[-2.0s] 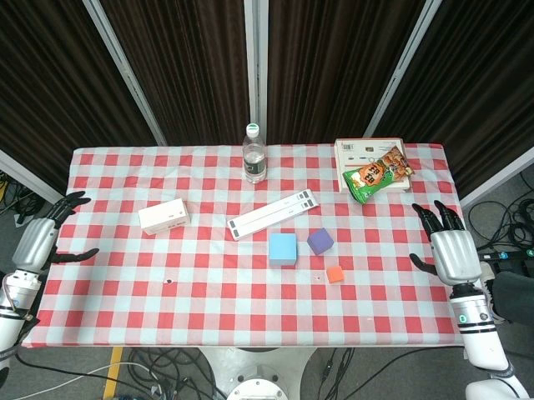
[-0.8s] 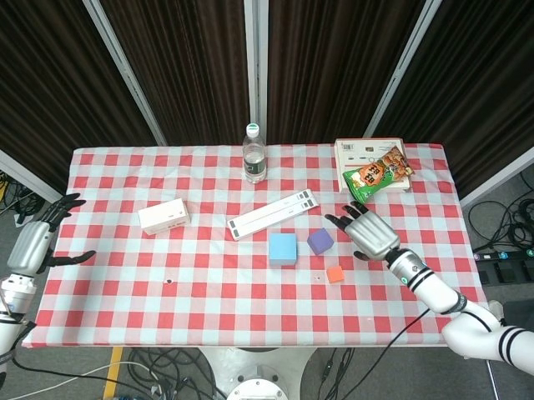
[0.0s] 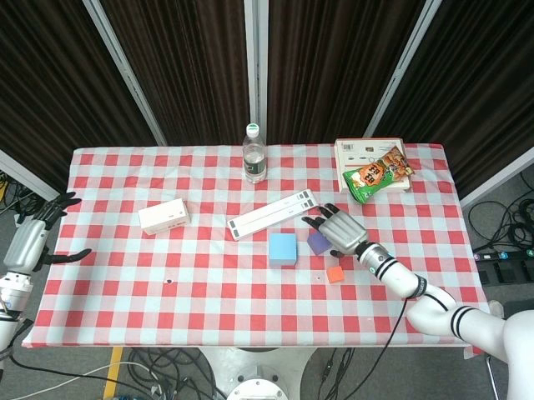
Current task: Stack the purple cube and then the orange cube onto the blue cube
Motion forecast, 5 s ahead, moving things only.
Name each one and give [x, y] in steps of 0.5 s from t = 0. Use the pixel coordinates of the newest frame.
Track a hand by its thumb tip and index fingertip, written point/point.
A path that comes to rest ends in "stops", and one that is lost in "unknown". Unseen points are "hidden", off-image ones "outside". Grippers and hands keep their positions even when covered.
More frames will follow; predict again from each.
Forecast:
purple cube: [320, 241] [320, 241] [320, 235] [315, 228] [302, 232] [290, 238] [285, 242] stops
right robot hand: [330, 252]/[302, 218] [327, 250]/[304, 223] [326, 243]/[306, 218] [321, 237]/[304, 211] [307, 243]/[295, 214] [294, 250]/[283, 220] [289, 253]/[278, 224] [288, 254]/[278, 224] [288, 257]/[277, 225] [293, 254]/[279, 212] [315, 260]/[299, 220]

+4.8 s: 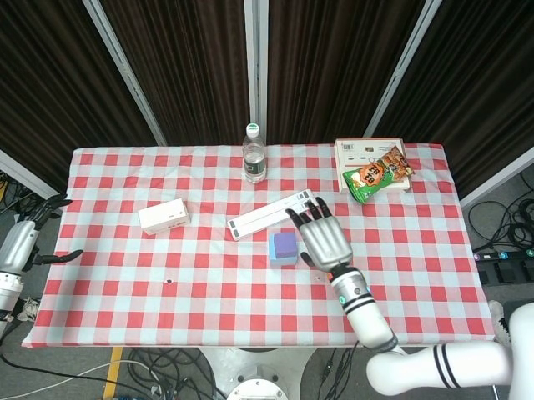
orange cube: [335, 274] [335, 274] [335, 274] [335, 274] [335, 274] [335, 274] [337, 269] [332, 253] [307, 236] [285, 237] [288, 240]
right robot hand: [301, 254]/[286, 210] [335, 269]/[318, 235] [359, 281]/[341, 257] [347, 283]/[327, 260] [341, 285]/[322, 262] [340, 283]/[322, 261] [341, 278]/[327, 259] [334, 263]/[323, 245] [309, 246]/[299, 227] [285, 247]/[276, 227] [288, 249]/[279, 230]

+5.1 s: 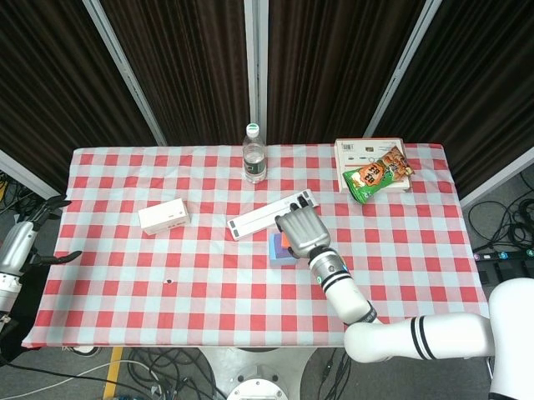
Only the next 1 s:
right robot hand: [290, 249]/[280, 230] [287, 248]/[278, 229] [288, 250]/[272, 221]

